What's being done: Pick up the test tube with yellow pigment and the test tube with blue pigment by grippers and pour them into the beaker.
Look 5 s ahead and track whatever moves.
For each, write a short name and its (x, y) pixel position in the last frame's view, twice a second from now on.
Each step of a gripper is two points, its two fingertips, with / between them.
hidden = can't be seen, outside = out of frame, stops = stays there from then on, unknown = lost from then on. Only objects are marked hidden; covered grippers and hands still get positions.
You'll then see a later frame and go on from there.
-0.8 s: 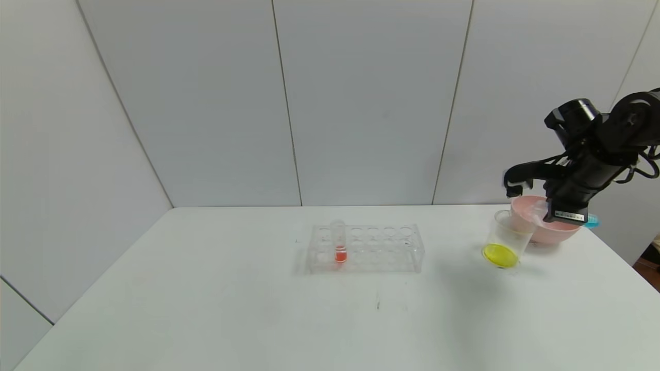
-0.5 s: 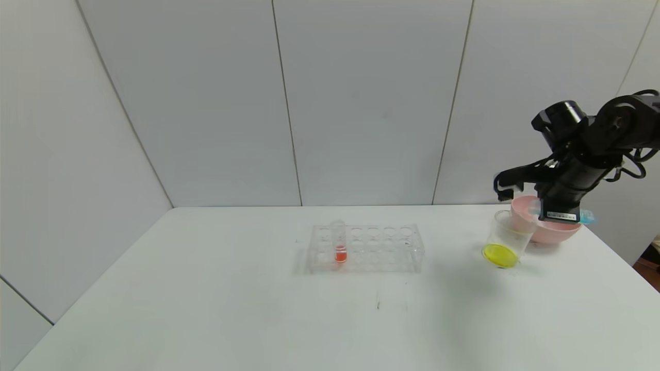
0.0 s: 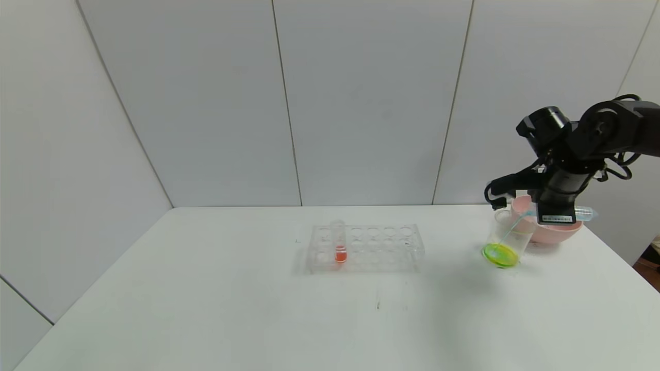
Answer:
clear test tube with blue pigment: (559, 213) (557, 208) (557, 201) (546, 196) (516, 190) (499, 172) (509, 173) (528, 176) (546, 182) (542, 197) (537, 205)
robot's right gripper: (542, 217)/(541, 205) (544, 214)/(542, 202) (546, 208)/(543, 197) (530, 198)/(529, 186) (497, 184)/(502, 175) (489, 154)/(497, 149) (508, 158)/(518, 155) (526, 162)/(537, 161) (549, 165)/(559, 165) (545, 180)/(556, 181) (529, 181)/(554, 182)

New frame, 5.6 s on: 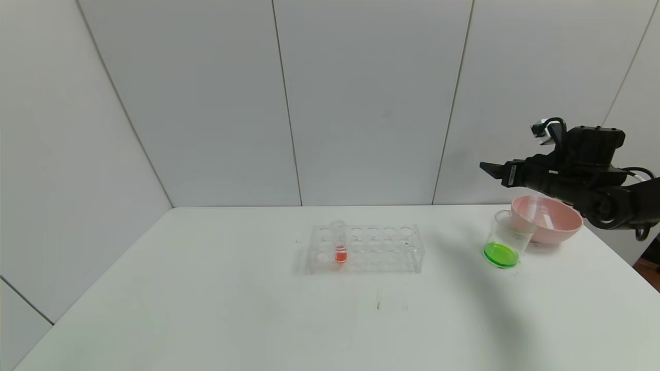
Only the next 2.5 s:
robot's right gripper: (486, 162)/(517, 160) (506, 139)/(545, 137) (621, 112)/outside outside stops

